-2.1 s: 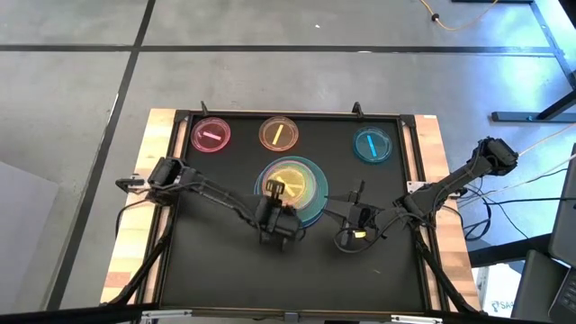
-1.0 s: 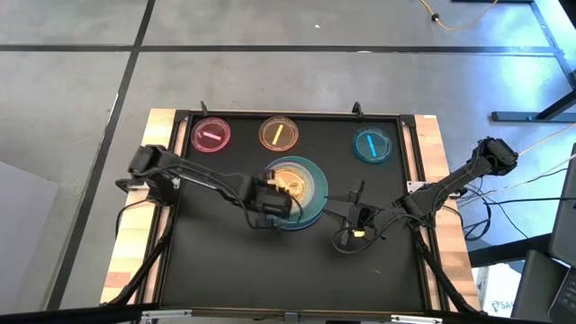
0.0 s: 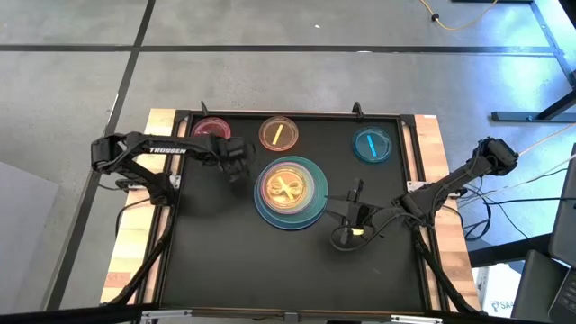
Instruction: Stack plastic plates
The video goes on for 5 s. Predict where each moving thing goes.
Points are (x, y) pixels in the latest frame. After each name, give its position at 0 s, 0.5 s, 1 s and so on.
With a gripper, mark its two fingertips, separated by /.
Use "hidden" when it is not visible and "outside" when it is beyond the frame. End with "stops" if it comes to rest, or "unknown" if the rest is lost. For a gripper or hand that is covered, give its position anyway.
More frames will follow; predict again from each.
translucent pink plate: (211, 135) (211, 135) (210, 135) (210, 134) (227, 143) (248, 160) (274, 180) (282, 185) stops
left gripper: (226, 150)/(239, 159) (214, 143)/(226, 153) (212, 143)/(222, 150) (214, 144)/(218, 147) (224, 150)/(228, 152) (238, 163)/(241, 167) (263, 188)/(265, 191) (270, 202)/(271, 206) (268, 220)/(268, 225) (263, 236)/(263, 240) (256, 234)/(256, 236)
right gripper: (322, 196)/(320, 210) (322, 180)/(318, 192) (320, 174)/(315, 187) (318, 176)/(314, 188) (317, 178)/(314, 190) (317, 181)/(314, 193) (317, 181)/(314, 193) (321, 179)/(318, 191) (331, 173)/(329, 185) (344, 163)/(341, 175) (357, 153)/(352, 163)

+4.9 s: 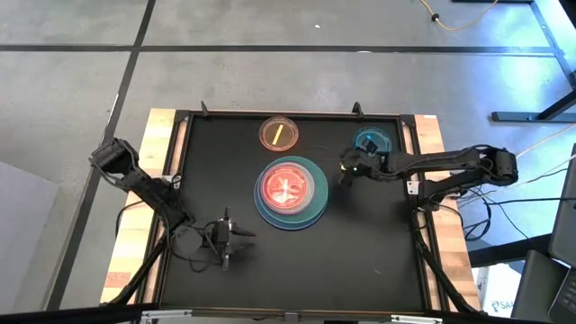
translucent blue plate: (372, 145) (372, 145) (371, 144) (362, 146) (336, 156) (310, 178) (300, 193) (295, 196) (291, 192) (288, 188) (286, 186)
left gripper: (256, 234)/(256, 236) (257, 233)/(257, 235) (257, 234)/(257, 236) (257, 234)/(257, 236) (258, 233)/(258, 234) (258, 232)/(258, 236) (260, 232)/(259, 242) (263, 226)/(263, 236) (267, 209)/(266, 219) (270, 193)/(270, 203) (269, 165)/(267, 177)
right gripper: (356, 154)/(351, 164) (364, 150)/(358, 160) (366, 152)/(363, 156) (362, 154)/(359, 157) (341, 163)/(339, 166) (319, 187)/(318, 191) (310, 207)/(308, 211) (302, 210)/(300, 214) (300, 201)/(298, 209) (298, 192)/(296, 204) (302, 181)/(300, 195)

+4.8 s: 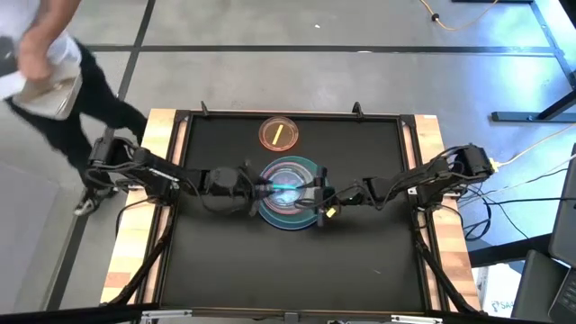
translucent orange plate: (278, 134) (278, 134) (278, 134) (278, 134) (281, 137) (277, 135) (278, 141) (283, 157) (284, 184) (286, 189) (286, 189)
left gripper: (273, 183)/(272, 193) (264, 140)/(260, 154) (258, 127)/(254, 139) (268, 129)/(265, 139) (268, 136)/(266, 140) (266, 134)/(263, 138) (265, 141)/(263, 144) (266, 156)/(264, 159) (269, 180)/(265, 183) (266, 179)/(262, 186) (256, 172)/(251, 181)
right gripper: (297, 187)/(295, 202) (310, 173)/(308, 185) (313, 169)/(311, 182) (313, 170)/(311, 183) (312, 170)/(311, 182) (311, 169)/(311, 181) (314, 166)/(314, 179) (320, 163)/(319, 176) (320, 162)/(319, 176) (325, 161)/(324, 170) (335, 158)/(335, 161)

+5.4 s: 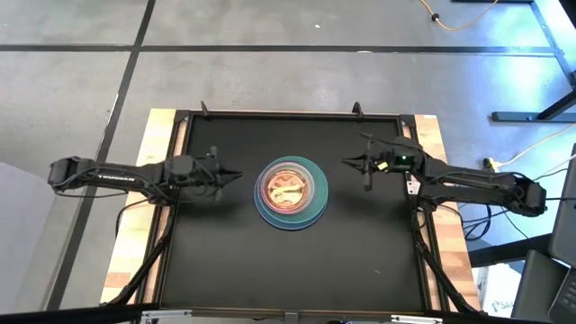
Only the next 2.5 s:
left gripper: (243, 173)/(242, 176) (233, 174)/(233, 176) (228, 172)/(228, 173) stops
right gripper: (342, 159)/(342, 162) (353, 159)/(353, 161) (360, 162)/(360, 165) (360, 169)/(360, 172) stops

